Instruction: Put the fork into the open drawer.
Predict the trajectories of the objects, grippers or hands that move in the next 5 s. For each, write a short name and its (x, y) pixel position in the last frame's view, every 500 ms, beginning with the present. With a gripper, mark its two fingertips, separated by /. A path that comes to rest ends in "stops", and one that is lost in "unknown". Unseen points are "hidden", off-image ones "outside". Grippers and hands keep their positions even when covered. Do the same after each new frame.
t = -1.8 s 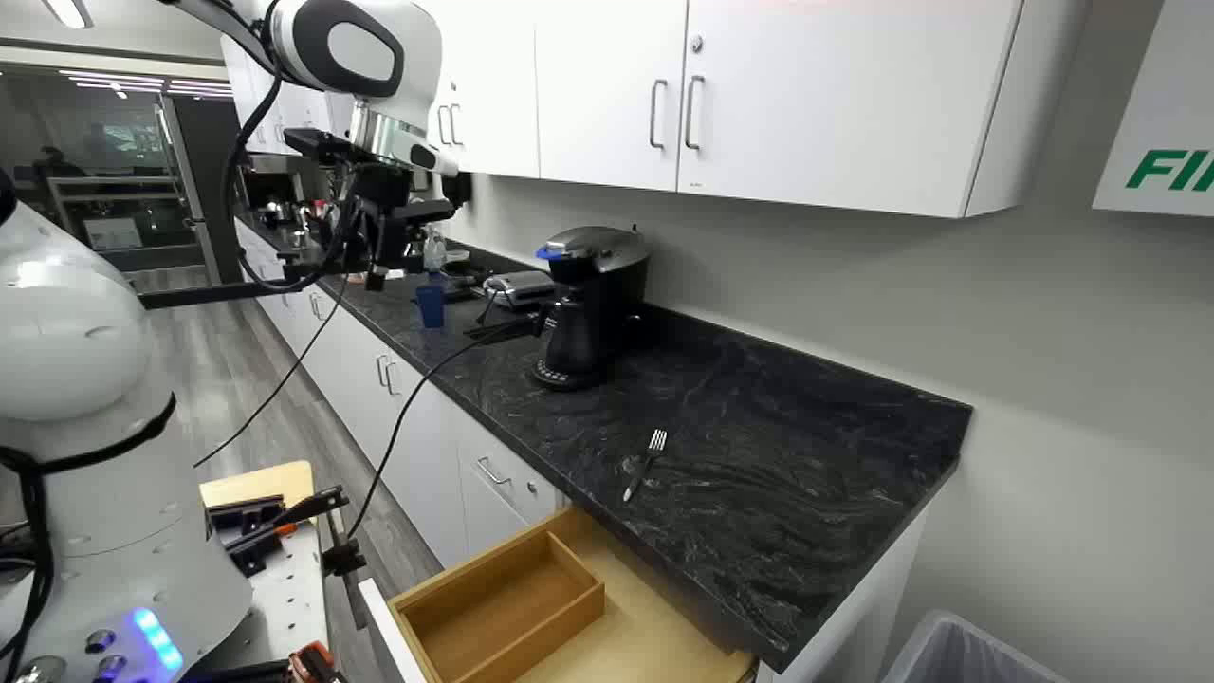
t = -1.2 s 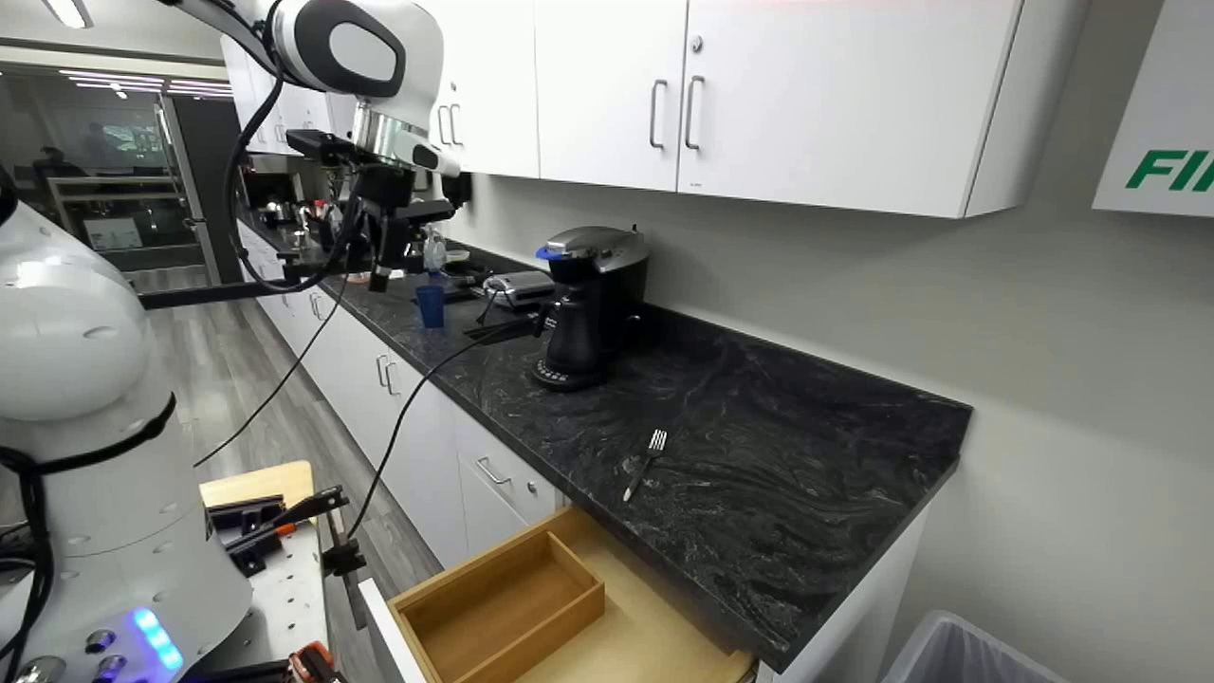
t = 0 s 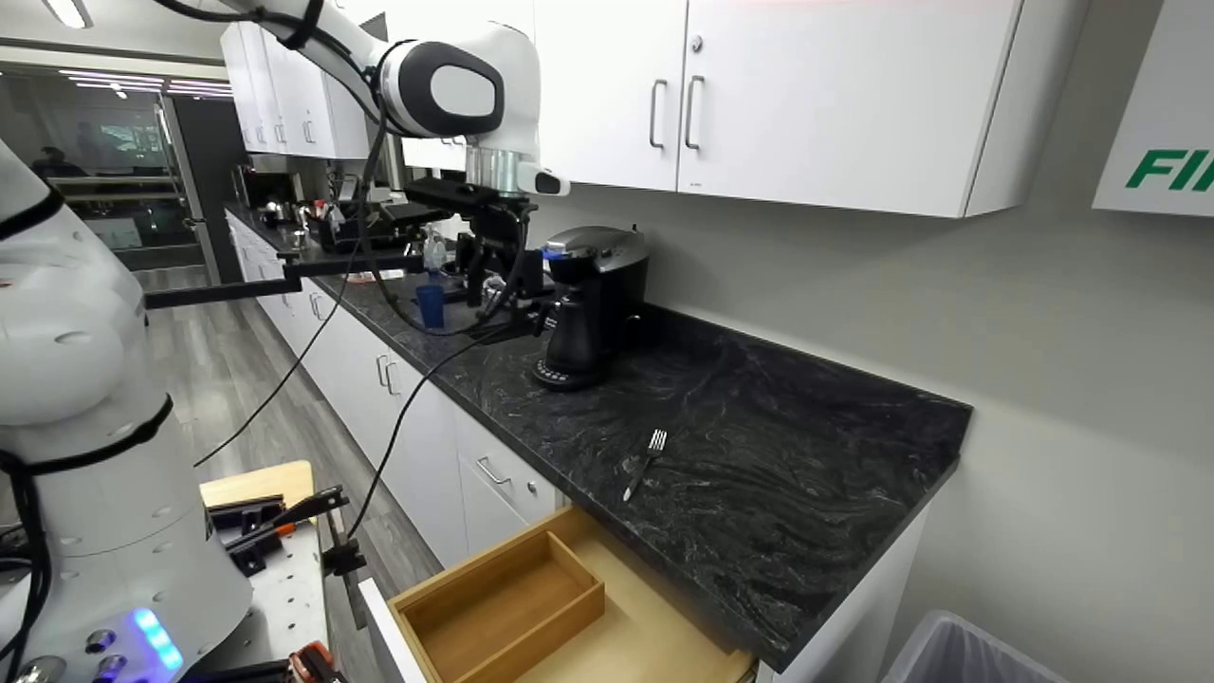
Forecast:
gripper: (519, 323)/(479, 308) (532, 326)/(490, 310) (568, 342)/(527, 329) (608, 381)/(569, 368) (632, 387)/(592, 376) (667, 402)/(626, 392) (684, 433)/(645, 421) (676, 443)/(637, 430) (665, 449)/(625, 435) stops

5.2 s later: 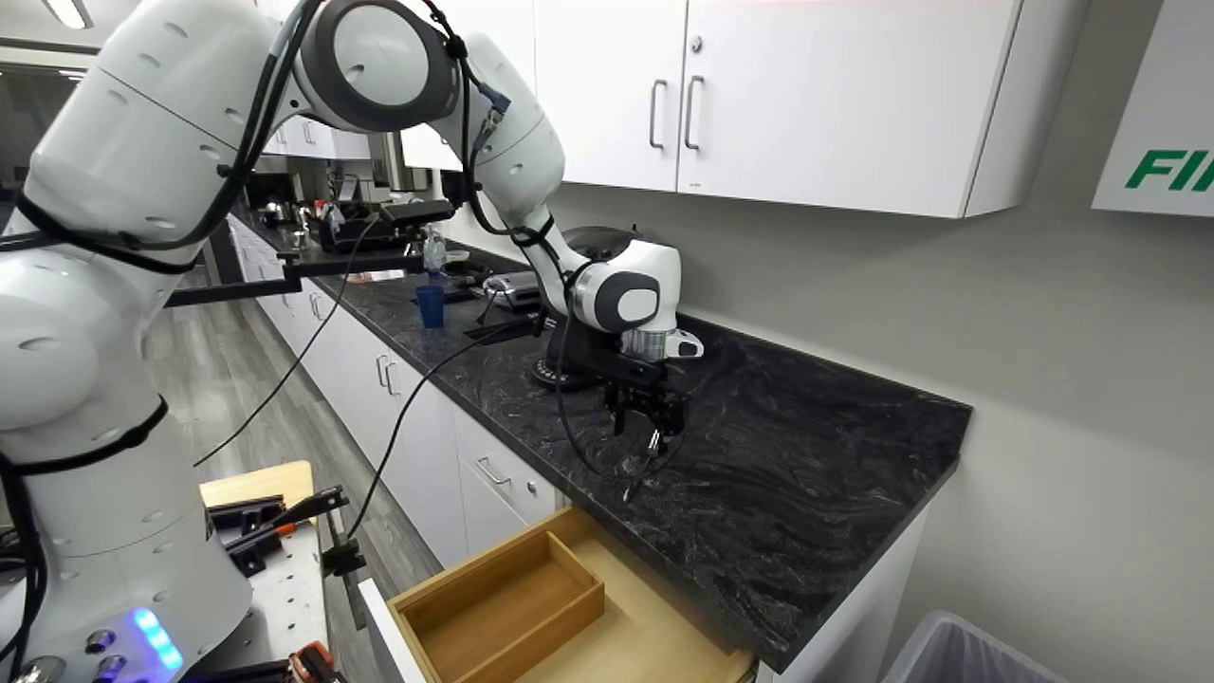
gripper: (663, 452)/(622, 436) (657, 462)/(617, 445) (658, 468)/(618, 451) (667, 473)/(628, 456) (671, 469)/(633, 450) (673, 468)/(634, 449) (678, 466)/(638, 449) (679, 469)/(637, 453) (664, 465)/(625, 452) (653, 466)/(634, 460) (646, 465)/(643, 464)

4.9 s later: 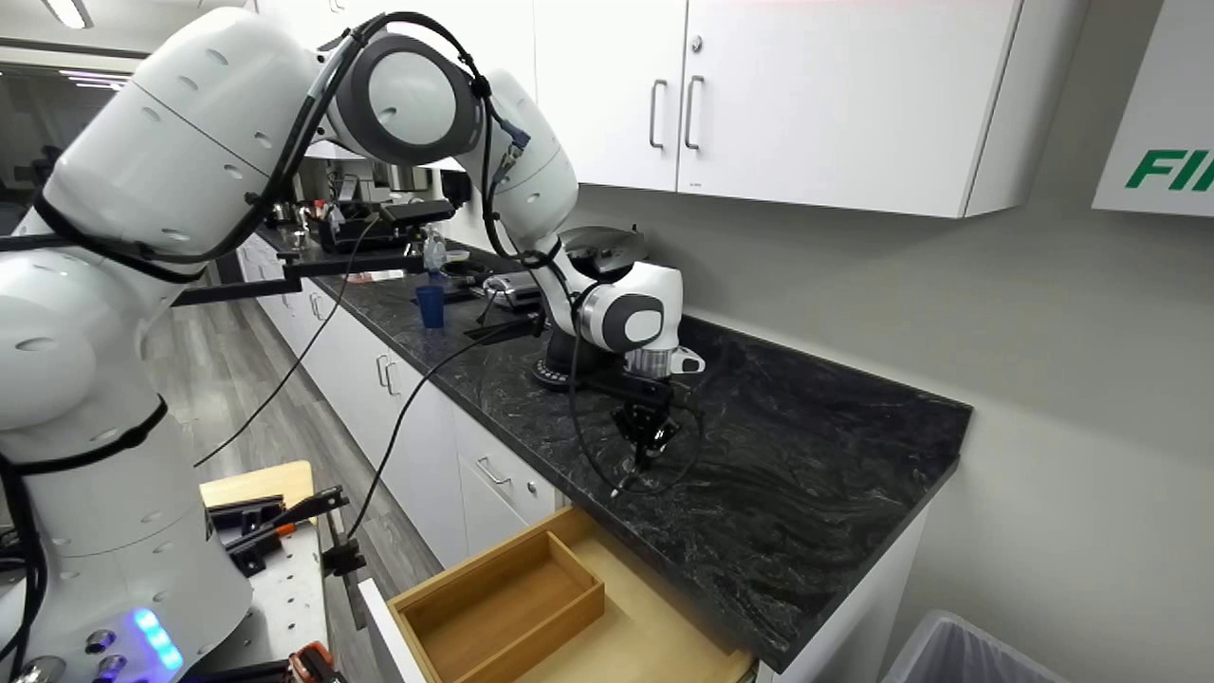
silver metal fork: (643, 461) (637, 456) (630, 452) (633, 440) (641, 425) (637, 420) (624, 419) (610, 433) (593, 450) (573, 461) (559, 471)
gripper: (646, 465)/(642, 464) (647, 463)/(644, 462) (637, 452)/(634, 451) (636, 447)/(633, 446) (648, 425)/(646, 424) (645, 422)/(642, 421) (629, 416)/(626, 414) (620, 434)/(617, 433) (587, 459)/(585, 457) (557, 468)/(555, 466) (568, 480)/(565, 478)

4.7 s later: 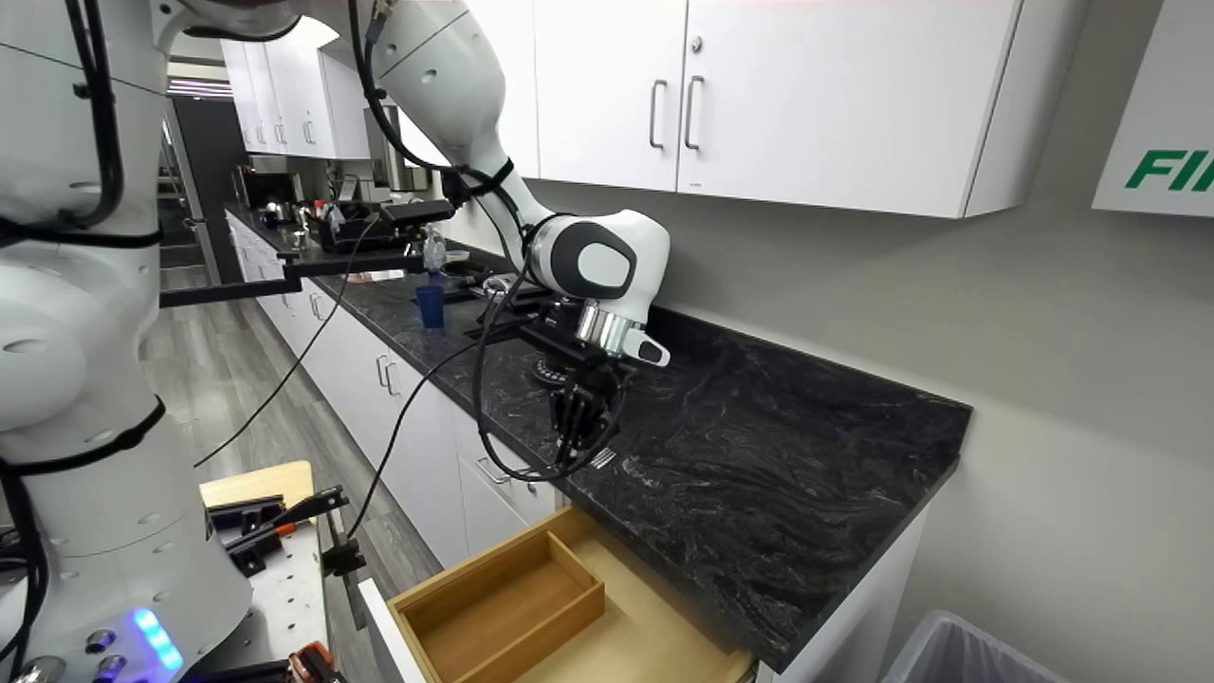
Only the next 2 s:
silver metal fork: (563, 467) (555, 475) (547, 497) (535, 595) (512, 632)
gripper: (567, 470)/(564, 468) (565, 487)/(562, 485) (552, 486)/(549, 483) (551, 485)/(536, 474) (564, 452)/(531, 431)

